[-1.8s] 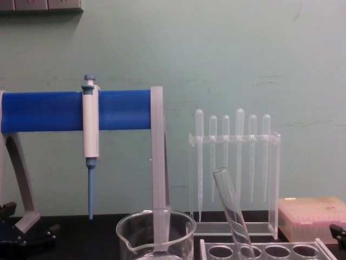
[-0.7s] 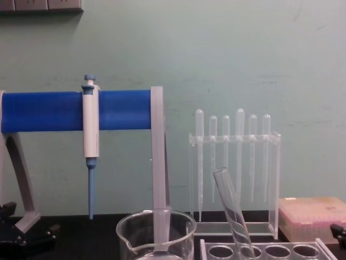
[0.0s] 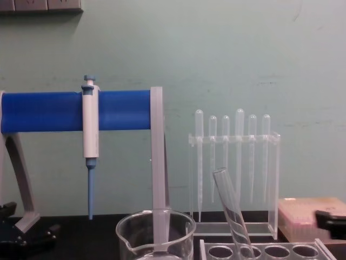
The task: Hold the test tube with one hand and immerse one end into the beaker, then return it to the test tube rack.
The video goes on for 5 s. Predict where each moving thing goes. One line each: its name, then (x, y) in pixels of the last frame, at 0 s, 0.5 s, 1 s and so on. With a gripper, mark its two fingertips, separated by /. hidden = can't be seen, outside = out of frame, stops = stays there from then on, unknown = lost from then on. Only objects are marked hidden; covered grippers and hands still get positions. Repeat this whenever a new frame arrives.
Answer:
glass test tube: (241, 237) (241, 237) (241, 237) (241, 237) (245, 204) (249, 171) (252, 157) stops
robot's right gripper: (320, 220)/outside (241, 223)/(273, 191) (209, 223)/(240, 191) (210, 217)/(232, 194) (217, 208)/(226, 200) (224, 148)/(232, 143) (231, 122)/(240, 118) stops

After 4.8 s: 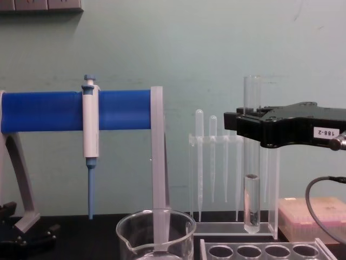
glass test tube: (252, 155) (252, 155) (252, 155) (252, 155) (252, 155) (252, 155) (245, 147) (208, 109) (171, 163) (155, 212) (155, 221)
robot's right gripper: (230, 122)/(240, 118) (230, 122)/(240, 118) (230, 122)/(240, 118) (230, 122)/(240, 118) (230, 122)/(240, 118) (230, 122)/(240, 118) (230, 122)/(240, 117) (190, 75)/(200, 73) (144, 118)/(154, 116) (134, 184)/(143, 179) (134, 189)/(144, 184)

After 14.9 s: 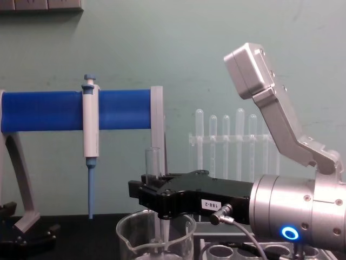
glass test tube: (155, 220) (155, 220) (155, 220) (155, 220) (159, 136) (212, 157) (254, 178) (249, 199) (245, 221) (241, 238) (241, 238)
robot's right gripper: (135, 189)/(144, 183) (135, 189)/(144, 183) (135, 189)/(144, 183) (135, 188)/(144, 183) (138, 101)/(148, 98) (203, 86)/(213, 83) (233, 144)/(242, 140) (225, 174)/(234, 169) (217, 208)/(225, 201) (222, 224)/(246, 201) (328, 236)/outside

